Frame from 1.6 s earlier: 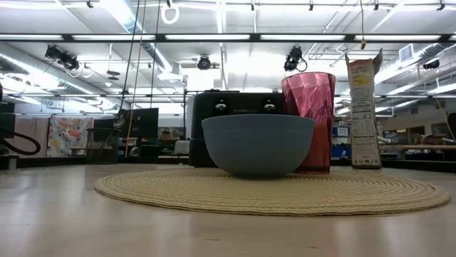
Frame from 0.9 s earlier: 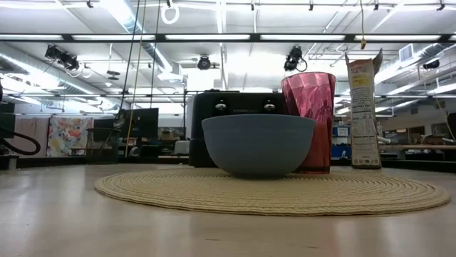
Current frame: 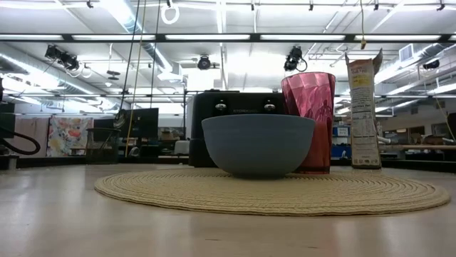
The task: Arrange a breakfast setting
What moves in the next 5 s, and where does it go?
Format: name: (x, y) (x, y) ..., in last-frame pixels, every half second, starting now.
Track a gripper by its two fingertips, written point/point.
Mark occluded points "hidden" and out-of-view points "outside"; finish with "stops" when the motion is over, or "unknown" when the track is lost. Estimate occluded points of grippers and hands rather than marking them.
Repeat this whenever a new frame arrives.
red apple: hidden hidden hidden (202, 1) (189, 38) (187, 91) (198, 138) (199, 141) (200, 143) (200, 146) (203, 146)
robot's left gripper: outside outside outside outside (200, 5)/(201, 4) (192, 74)/(192, 74) (207, 109)/(207, 109) (207, 121)/(209, 120) (203, 125)/(209, 121) (202, 122)/(212, 113) (204, 120)/(213, 111)

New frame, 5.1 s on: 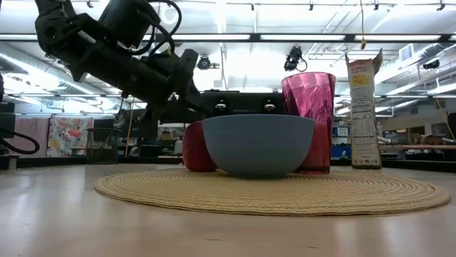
blue-gray bowl: (258, 144) (258, 144) (258, 144) (258, 144) (258, 144) (258, 144) (257, 144) (255, 141) (263, 133) (271, 131) (279, 135)
round woven placemat: (272, 191) (272, 191) (272, 191) (272, 191) (272, 191) (272, 191) (272, 191) (277, 192) (288, 195) stops
robot's left gripper: (204, 120)/(214, 111) (202, 73)/(209, 60) outside outside outside (270, 97)/(277, 85) (263, 134)/(269, 130) (267, 129)/(268, 128) (281, 103)/(281, 102) (291, 99)/(292, 97) (296, 94)/(298, 90)

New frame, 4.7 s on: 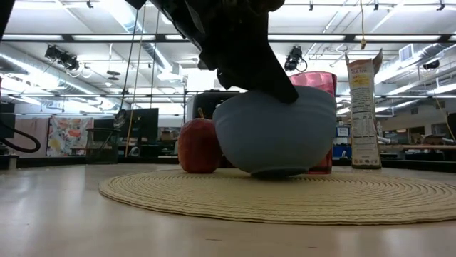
blue-gray bowl: (275, 131) (282, 138) (286, 142) (286, 142) (283, 142) (277, 142) stops
robot's left gripper: (291, 99)/(292, 97) (288, 101)/(292, 94) (235, 39)/(237, 24) (178, 68)/(178, 52) (131, 93)/(127, 77) (123, 88)/(120, 71) (157, 66)/(160, 48) (168, 61)/(171, 42) (162, 14)/outside outside outside
robot's right gripper: outside outside outside (416, 54)/(373, 78) (386, 153)/(355, 151) (344, 140)/(332, 143) outside outside outside outside outside

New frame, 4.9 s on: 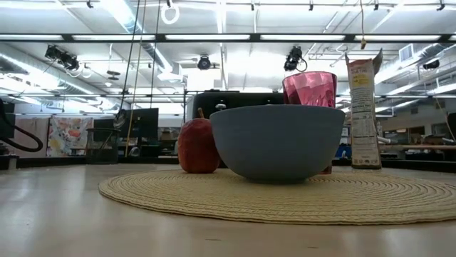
white plate: hidden hidden hidden hidden hidden (116, 71) (113, 89) (113, 143) (110, 191) (108, 192) (105, 192)
robot's left gripper: outside outside outside outside outside (99, 35)/(90, 37) (112, 106)/(98, 117) (109, 102)/(41, 137) outside (99, 131)/(53, 138) (76, 138)/(12, 143)

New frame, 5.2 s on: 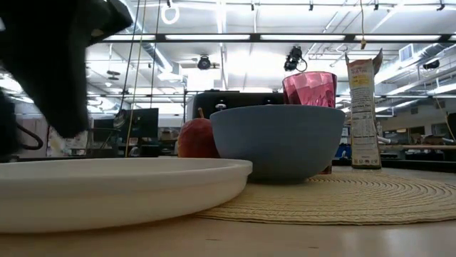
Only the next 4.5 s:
robot's left gripper: (82, 136)/(23, 144) (83, 160)/(24, 174) (59, 149)/outside outside outside outside outside stops
robot's right gripper: outside outside outside outside outside/(301, 10) (275, 66)/(283, 76) (244, 67)/(258, 72) (244, 101)/(255, 103) (250, 106)/(260, 107) (255, 106)/(258, 106)

